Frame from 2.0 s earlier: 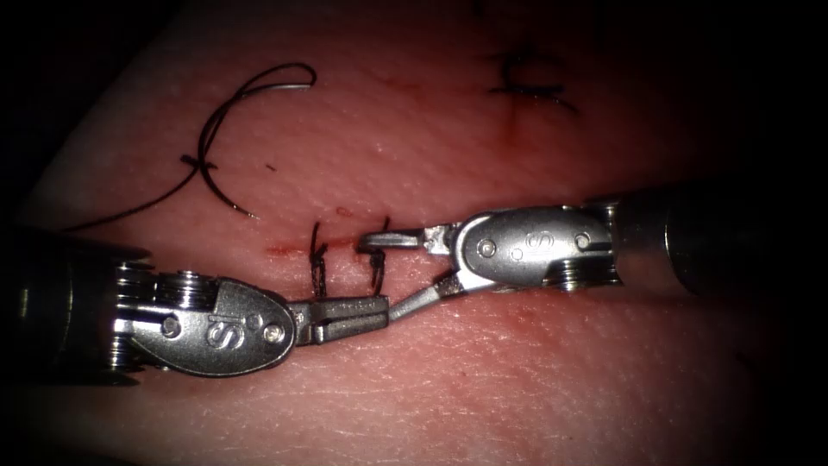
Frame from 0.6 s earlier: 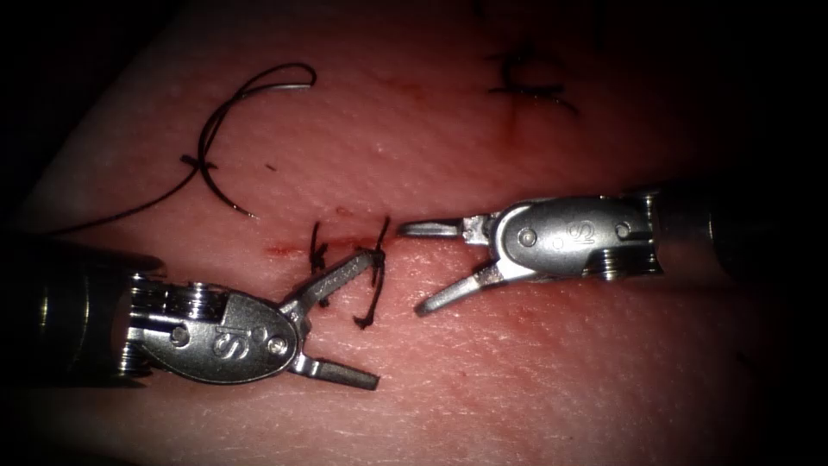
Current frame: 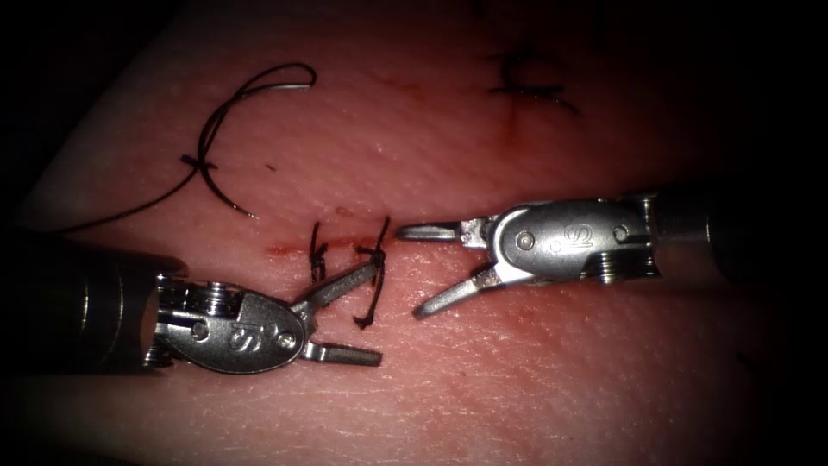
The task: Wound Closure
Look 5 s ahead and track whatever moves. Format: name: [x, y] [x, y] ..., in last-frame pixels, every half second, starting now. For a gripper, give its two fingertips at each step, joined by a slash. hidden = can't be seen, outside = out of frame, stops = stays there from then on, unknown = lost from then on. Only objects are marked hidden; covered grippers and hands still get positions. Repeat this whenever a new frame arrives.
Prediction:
left gripper: [374, 271]/[380, 360] [386, 312]/[386, 326] [387, 306]/[387, 320] [387, 278]/[387, 294] [389, 285]/[389, 302] [385, 293]/[385, 309] [362, 304]/[362, 320] [356, 292]/[359, 354] [370, 272]/[376, 385] [390, 290]/[392, 343] [401, 297]/[401, 312]
right gripper: [396, 233]/[414, 315] [395, 236]/[413, 317] [392, 241]/[411, 322] [389, 245]/[409, 326] [349, 246]/[367, 325] [331, 242]/[351, 320] [341, 240]/[360, 318] [373, 240]/[387, 320] [400, 241]/[409, 321] [402, 242]/[411, 323] [394, 245]/[403, 326]

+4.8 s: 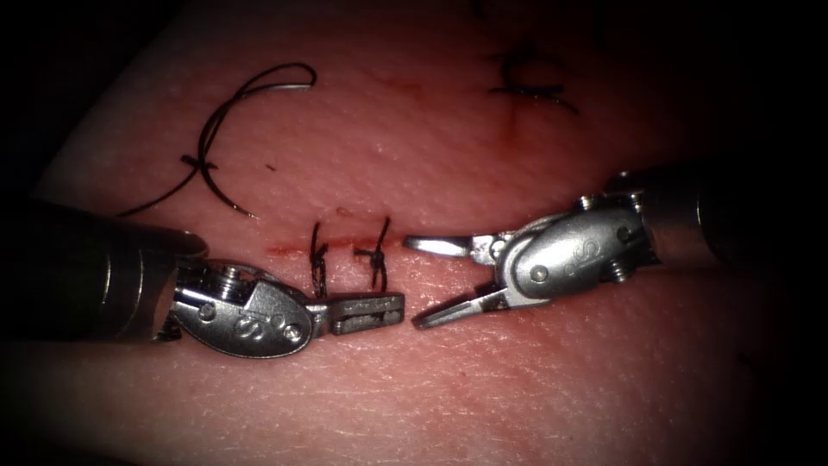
short black suture piece: [378, 303] [376, 295] [376, 298] [375, 301] [375, 302] [375, 303] [374, 305] [372, 308] [369, 316] [363, 324] [391, 336]
left gripper: [402, 302]/[402, 317] [399, 290]/[399, 306] [402, 294]/[401, 310] [404, 297]/[403, 312] [404, 298]/[403, 314] [403, 300]/[402, 315] [400, 302]/[400, 316] [397, 305]/[396, 320] [396, 312]/[395, 328] [387, 324]/[386, 338] [418, 336]/[415, 352]
right gripper: [404, 242]/[413, 324] [379, 249]/[389, 329] [339, 246]/[355, 323] [306, 249]/[327, 320] [292, 254]/[316, 320] [290, 263]/[309, 312] [291, 279]/[300, 298] [292, 270]/[305, 308] [300, 247]/[320, 326] [347, 243]/[359, 322] [479, 178]/[477, 262]

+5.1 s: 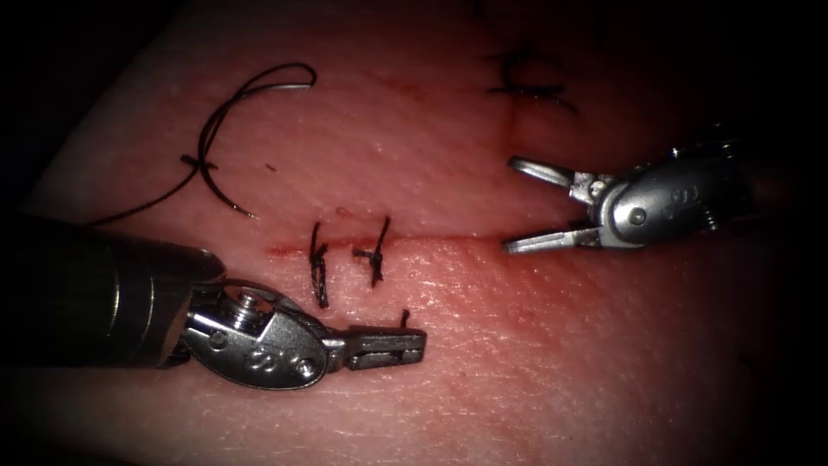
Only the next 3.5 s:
short black suture piece: [399, 338] [480, 352] [518, 384] [499, 386] [467, 380] [447, 377] [454, 379] [455, 379]
left gripper: [426, 338]/[423, 355] [507, 353]/[503, 370] [544, 392]/[540, 408] [498, 378]/[495, 427] [431, 351]/[429, 442] [363, 329]/[363, 440] [318, 279]/[310, 404] [304, 189]/[304, 307]
right gripper: [510, 162]/[505, 247] [532, 136]/[527, 219] [526, 133]/[521, 214] [520, 136]/[514, 218] [513, 141]/[506, 223] [508, 144]/[502, 227] [507, 147]/[502, 231] [511, 162]/[507, 249]

